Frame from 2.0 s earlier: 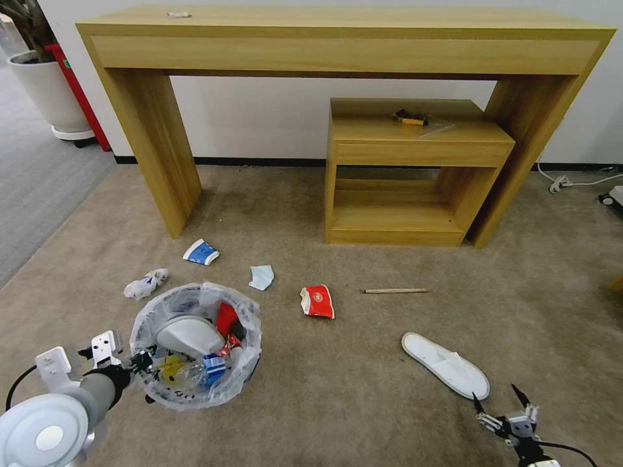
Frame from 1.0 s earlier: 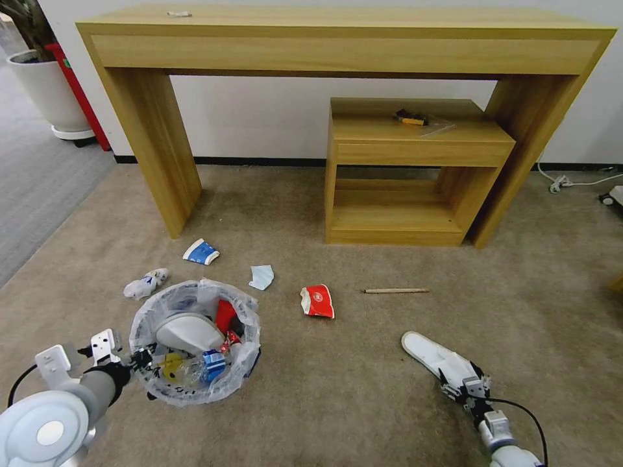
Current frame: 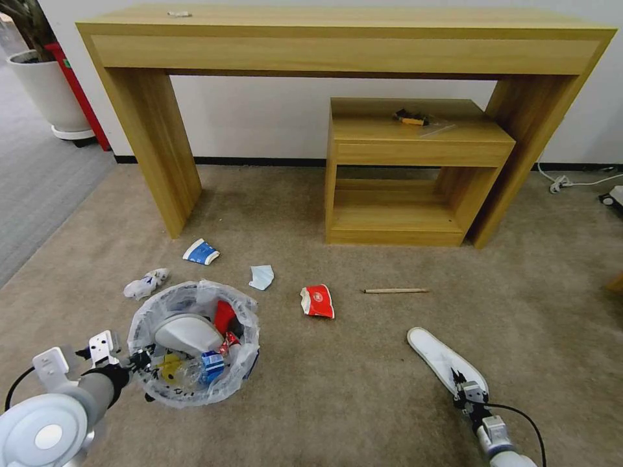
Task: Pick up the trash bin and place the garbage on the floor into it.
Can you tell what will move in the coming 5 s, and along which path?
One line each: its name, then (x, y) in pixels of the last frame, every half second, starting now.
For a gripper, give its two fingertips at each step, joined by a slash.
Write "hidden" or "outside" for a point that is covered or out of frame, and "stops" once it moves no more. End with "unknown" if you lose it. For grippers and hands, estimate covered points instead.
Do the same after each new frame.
trash bin with plastic liner: (194, 343) (194, 347) (196, 352) (195, 348) (202, 341) (198, 334) (196, 333) (196, 333) (194, 330) (193, 327) (191, 325)
white slipper: (448, 365) (428, 334) (365, 277) (290, 243) (244, 248) (201, 267) (179, 286) (163, 305) (162, 310) (166, 311) (170, 313)
robot's left gripper: (155, 348)/(155, 348) (154, 352)/(154, 352) (155, 357)/(155, 357) (155, 354)/(155, 354) (163, 348)/(163, 347) (161, 339)/(162, 339) (155, 335)/(155, 335) (154, 335)/(154, 335) (155, 336)/(155, 336) (153, 335)/(153, 335) (151, 329)/(151, 329)
robot's right gripper: (454, 369)/(453, 369) (434, 340)/(434, 340) (375, 277)/(375, 278) (299, 252)/(299, 252) (267, 257)/(266, 257) (224, 277)/(224, 277) (194, 298)/(194, 299) (185, 314)/(185, 314) (193, 313)/(187, 319) (208, 301)/(184, 328) (220, 290)/(197, 314)

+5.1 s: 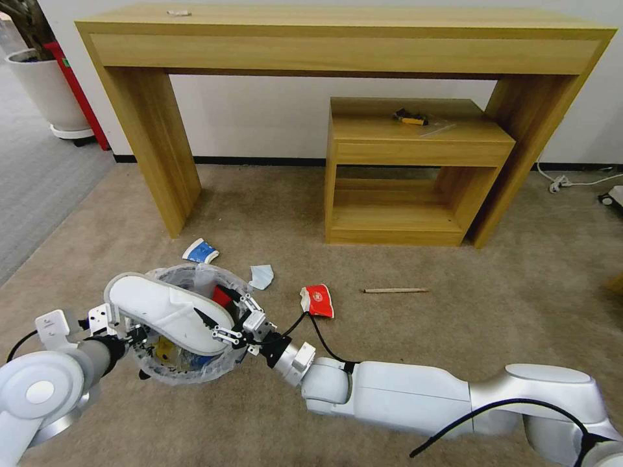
crumpled yellow wrapper: hidden hidden hidden hidden hidden hidden hidden hidden hidden (256, 314) (274, 314)
robot's left gripper: (150, 328)/(150, 328) (147, 327)/(147, 327) (141, 332)/(141, 332) (146, 337)/(146, 337) (148, 340)/(148, 340) (152, 339)/(153, 339) (154, 340)/(155, 340) (153, 332)/(153, 332) (159, 331)/(159, 331) (154, 331)/(154, 331) (150, 332)/(151, 332)
robot's right gripper: (220, 288)/(198, 312) (220, 286)/(199, 309) (228, 282)/(207, 304) (292, 255)/(263, 277) (383, 234)/(345, 247) (430, 243)/(388, 254) (447, 243)/(404, 253) (468, 227)/(420, 231) (474, 236)/(426, 236) (443, 249)/(399, 248) (427, 253)/(386, 251)

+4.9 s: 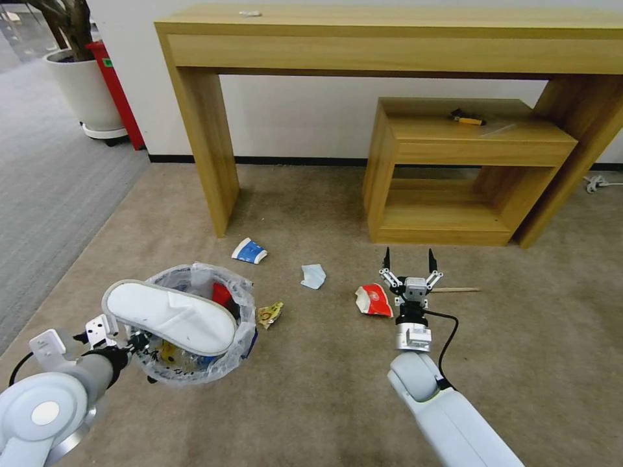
crumpled yellow wrapper: (270, 314) (290, 312) (313, 310) (335, 309) (356, 309) (365, 310) (367, 312) (370, 337) hidden hidden (372, 348)
robot's right gripper: (431, 251)/(389, 249) (418, 255)/(378, 253) (411, 258)/(372, 256) (409, 259)/(371, 257) (406, 260)/(367, 259) (409, 258)/(367, 258) (411, 262)/(369, 262) (407, 263)/(365, 264) (392, 277)/(353, 276) (374, 287)/(339, 290) (399, 298)/(363, 305)

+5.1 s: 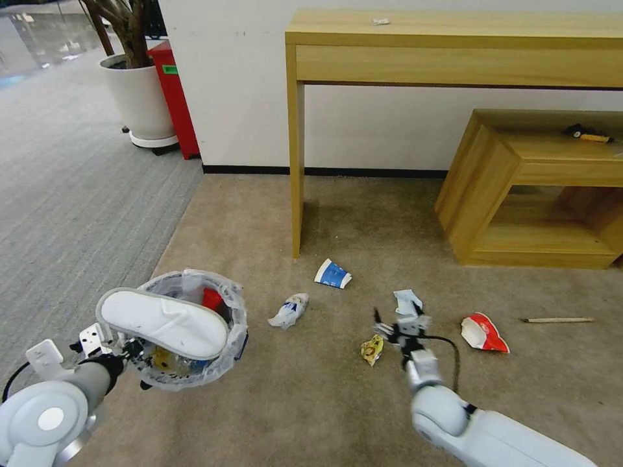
trash bin with plastic liner: (186, 330) (196, 329) (195, 332) (195, 330) (195, 329) (199, 327) (199, 328) (199, 327) (197, 331) stops
white slipper: (163, 324) (171, 323) (172, 326) (171, 324) (171, 323) (174, 321) (174, 322) (173, 321) (172, 325) stops
crumpled yellow wrapper: (372, 348) (372, 348) (372, 348) (372, 348) (372, 348) (376, 348) (376, 349) (379, 349) (380, 344) (354, 308) (311, 267)
robot's right gripper: (410, 302)/(373, 308) (456, 344)/(418, 353) (416, 346)/(381, 357) (406, 350)/(373, 360) (392, 337)/(363, 350) (391, 340)/(364, 353) (383, 345)/(357, 358) (382, 349)/(368, 356) (376, 349)/(374, 350) (353, 318)/(353, 318) (308, 277)/(308, 277)

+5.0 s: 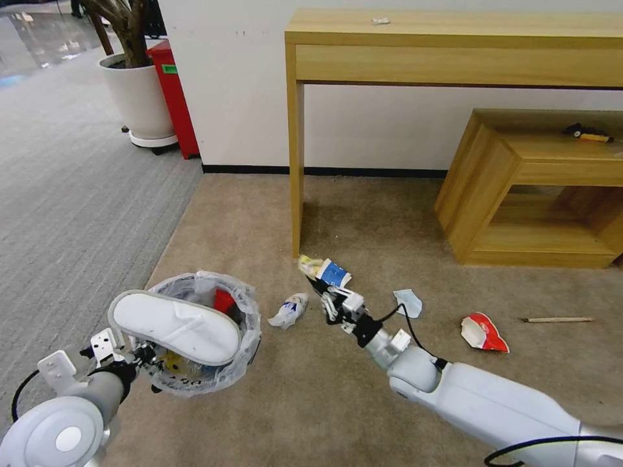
white slipper: (175, 327) (175, 328) (177, 326) (185, 324) (192, 327) (189, 332) stops
crumpled yellow wrapper: (311, 267) (258, 259) (235, 284) (235, 301) (238, 303) (233, 309) (233, 316) stops
robot's left gripper: (156, 341)/(156, 340) (155, 341)/(155, 341) (157, 338)/(157, 338) (163, 336)/(164, 336) (168, 338)/(168, 338) (168, 342)/(169, 342) (170, 347)/(171, 347) (166, 344)/(166, 344) stops
robot's right gripper: (308, 277)/(308, 277) (255, 267)/(255, 268) (233, 302)/(232, 302) (233, 311)/(233, 312) (240, 310)/(234, 314) (244, 304)/(217, 326) (241, 292)/(203, 324) (318, 243)/(279, 259) (404, 262)/(365, 273) (420, 272)/(379, 284) (408, 278)/(368, 291)

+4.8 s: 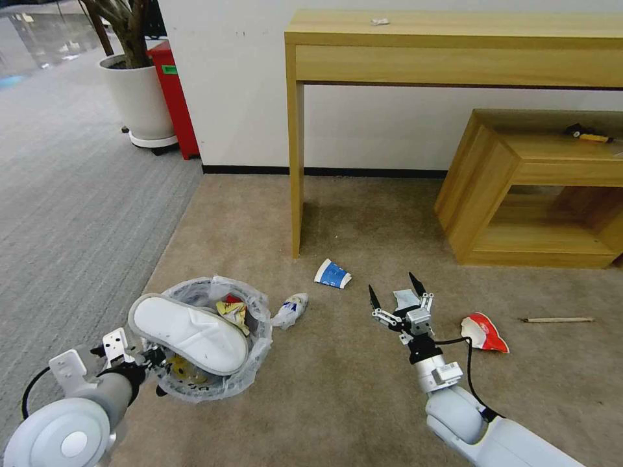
trash bin with plastic liner: (207, 339) (207, 339) (207, 338) (208, 338) (208, 338) (211, 336) (214, 334) (218, 331) (222, 327) stops
white slipper: (189, 334) (189, 335) (188, 334) (188, 334) (189, 334) (191, 332) (195, 330) (199, 328) (200, 323) stops
crumpled yellow wrapper: (232, 315) (233, 315) (231, 314) (231, 313) (231, 313) (234, 312) (237, 310) (241, 308) (244, 302) (247, 298) (248, 298)
robot's left gripper: (167, 341)/(167, 341) (167, 342)/(167, 342) (166, 342)/(166, 342) (166, 342)/(166, 342) (167, 343)/(167, 343) (170, 342)/(170, 342) (173, 341)/(173, 341) (177, 337)/(178, 337) (182, 332)/(182, 332) stops
robot's right gripper: (410, 275)/(370, 288) (407, 279)/(367, 292) (404, 282)/(364, 294) (403, 282)/(364, 295) (399, 286)/(360, 299) (378, 290)/(344, 310) (356, 303)/(332, 328) (342, 310)/(321, 336) (315, 312)/(297, 340) (314, 318)/(297, 346) (308, 320)/(292, 348)

